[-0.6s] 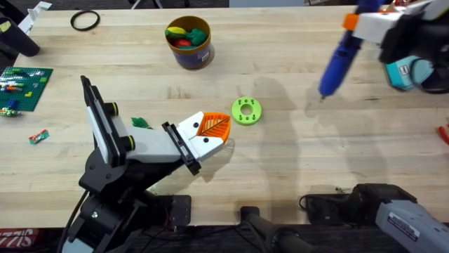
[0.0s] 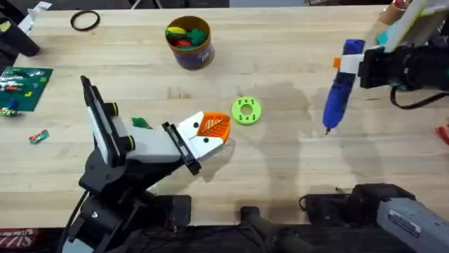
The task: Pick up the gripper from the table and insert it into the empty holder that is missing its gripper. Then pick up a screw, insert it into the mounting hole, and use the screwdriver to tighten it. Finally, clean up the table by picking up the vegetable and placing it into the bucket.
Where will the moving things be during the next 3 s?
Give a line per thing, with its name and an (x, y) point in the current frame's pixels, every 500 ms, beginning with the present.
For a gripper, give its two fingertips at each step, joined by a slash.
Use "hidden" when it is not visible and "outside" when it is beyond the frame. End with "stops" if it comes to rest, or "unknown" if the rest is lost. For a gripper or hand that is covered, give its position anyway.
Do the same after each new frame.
blue electric screwdriver: (342, 84) (332, 103) (329, 117) stops
right gripper: (334, 63)/(337, 67) (323, 81)/(326, 85) (307, 102)/(313, 96) (302, 103)/(309, 97) (302, 105)/(309, 99) (303, 107)/(313, 95) (304, 108)/(316, 93)

